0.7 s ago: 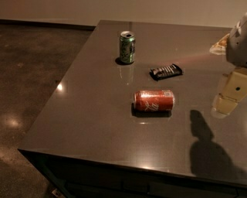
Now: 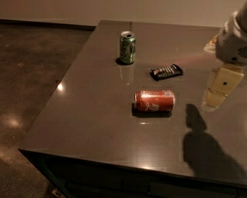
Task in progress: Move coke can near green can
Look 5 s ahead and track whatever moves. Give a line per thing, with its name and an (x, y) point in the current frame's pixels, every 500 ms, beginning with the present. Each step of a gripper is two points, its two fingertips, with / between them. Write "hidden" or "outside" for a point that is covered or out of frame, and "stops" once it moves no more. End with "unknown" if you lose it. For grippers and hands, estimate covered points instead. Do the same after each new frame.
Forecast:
red coke can: (154, 101) (154, 101) (154, 101) (154, 101) (154, 101) (154, 101) (147, 95) (135, 86) (124, 77) (120, 70) (119, 66)
robot gripper with yellow fingers: (208, 109)/(206, 49) (196, 112)/(194, 56) (184, 115)/(182, 64) (179, 122)/(176, 72) (173, 127)/(168, 78) (165, 118)/(163, 90) (155, 108)/(155, 88) (143, 98)/(145, 80) (130, 88)/(135, 71) (123, 81)/(130, 65) (120, 76)/(129, 62)

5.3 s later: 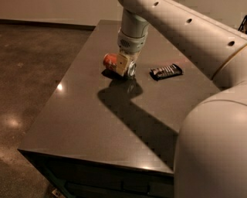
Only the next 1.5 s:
robot gripper with yellow fingers: (120, 75)/(129, 61) (121, 74)/(130, 60) (119, 75)/(135, 58) (116, 78)/(140, 55)

